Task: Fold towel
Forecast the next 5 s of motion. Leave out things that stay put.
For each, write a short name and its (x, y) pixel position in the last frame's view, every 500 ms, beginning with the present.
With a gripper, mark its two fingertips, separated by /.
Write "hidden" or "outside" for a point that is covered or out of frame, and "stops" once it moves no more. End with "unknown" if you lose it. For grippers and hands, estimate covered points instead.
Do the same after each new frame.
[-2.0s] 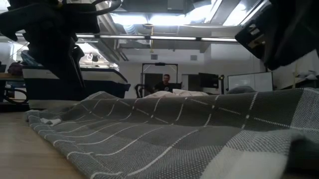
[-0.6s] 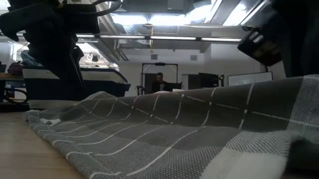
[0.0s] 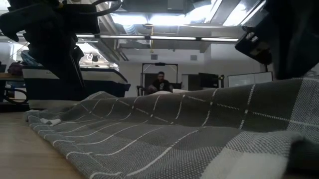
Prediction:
grey checked towel: (198, 126) (198, 126) (198, 126) (196, 129) (195, 130) (195, 131) (195, 131) (197, 130) (204, 127) (209, 120) (201, 118)
right gripper: (279, 80)/(288, 80) (240, 78)/(245, 80) (267, 92)/(289, 76) (310, 86)/(314, 85) (316, 96)/(318, 96) (312, 109)/(318, 107) (308, 108)/(316, 107) (307, 105)/(315, 105) (317, 98)/(318, 98) (318, 84)/(318, 85) (318, 92)/(318, 93)

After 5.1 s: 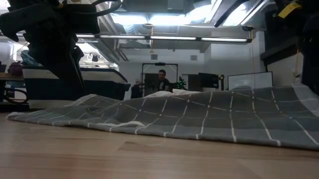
grey checked towel: (199, 118) (194, 120) (194, 120) (194, 120) (194, 120) (194, 120) (205, 121) (195, 124) (192, 121) (188, 127) (188, 127)
left gripper: (81, 91)/(85, 88) (81, 91)/(85, 88) (82, 89)/(86, 87) (87, 85)/(91, 83) (93, 91)/(97, 89) (109, 115)/(116, 112) (112, 120)/(120, 118) (77, 115)/(85, 112) (69, 82)/(76, 80) (76, 75)/(83, 73) (83, 92)/(88, 91)
right gripper: (318, 94)/(318, 95) (317, 94)/(318, 95) (318, 82)/(318, 82) (318, 80)/(318, 80) (318, 82)/(318, 82) (318, 92)/(318, 92) (313, 101)/(318, 101) (275, 76)/(287, 76) (245, 46)/(281, 76) (252, 60)/(265, 59) (275, 58)/(289, 59)

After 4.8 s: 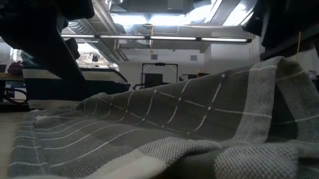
grey checked towel: (188, 127) (188, 127) (185, 129) (185, 129) (194, 130) (199, 128) (203, 125) (207, 123) (210, 123) (213, 123) (218, 124)
left gripper: (83, 92)/(88, 91) (83, 92)/(88, 91) (83, 92)/(88, 91) (83, 92)/(88, 91) (82, 92)/(88, 90) (81, 90)/(87, 88) (80, 89)/(86, 87) (81, 88)/(86, 86) (88, 89)/(93, 86) (95, 90)/(99, 87) (96, 104)/(102, 102)
right gripper: (266, 48)/(274, 46) (289, 72)/(312, 77) (267, 76)/(275, 80) (271, 80)/(279, 81) (318, 70)/(318, 72) outside outside outside outside outside outside

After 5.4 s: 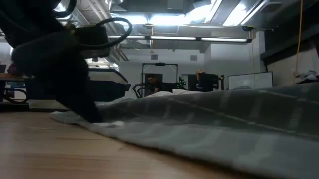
grey checked towel: (222, 125) (208, 127) (194, 128) (194, 128) (194, 128) (194, 128) (194, 128) (194, 128) (190, 127) (159, 94) (159, 89)
left gripper: (95, 123)/(102, 122) outside outside outside (39, 115)/(47, 112) (71, 117)/(116, 113) (41, 146)/(113, 126) (20, 166)/(112, 137) (35, 151)/(118, 135) outside outside
right gripper: outside outside outside outside (312, 65)/(318, 65) (313, 65)/(318, 65) (305, 72)/(318, 72) (297, 78)/(318, 78) (286, 86)/(315, 86) outside outside

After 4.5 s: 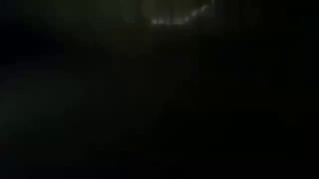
grey checked towel: (159, 94) (159, 89) (105, 62) (100, 62) (155, 85) (187, 115) (188, 116) (182, 119) (176, 122) stops
left gripper: outside outside outside outside outside (192, 71)/(180, 88) (196, 87)/(180, 93) (168, 94)/(157, 97) (140, 101)/(134, 101) (134, 102)/(129, 102) (134, 102)/(129, 102)
right gripper: outside outside outside outside outside (237, 42)/(244, 44) (239, 47)/(247, 48) (250, 56)/(257, 56) (260, 64)/(266, 63) (258, 62)/(265, 61) (262, 69)/(269, 68)

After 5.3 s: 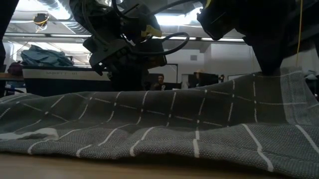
grey checked towel: (173, 123) (174, 121) (171, 117) (164, 112) (140, 112) (140, 112) (133, 112) (120, 122) (109, 132) (116, 133) (124, 134)
left gripper: (134, 102)/(129, 102) (138, 103)/(133, 103) (147, 102)/(142, 102) (157, 99)/(152, 99) (148, 103)/(144, 103) (150, 104)/(145, 104) (127, 106)/(121, 106) (113, 110)/(107, 110) (103, 113)/(97, 113) (102, 114)/(94, 114) (100, 115)/(92, 115)
right gripper: (266, 75)/(272, 74) (269, 79)/(276, 79) (262, 82)/(269, 82) (249, 84)/(254, 84) (222, 83)/(226, 83) (211, 85)/(225, 85) (191, 115)/(207, 114) (212, 112)/(223, 112) (235, 105)/(241, 104) (226, 110)/(233, 110) (217, 115)/(224, 115)

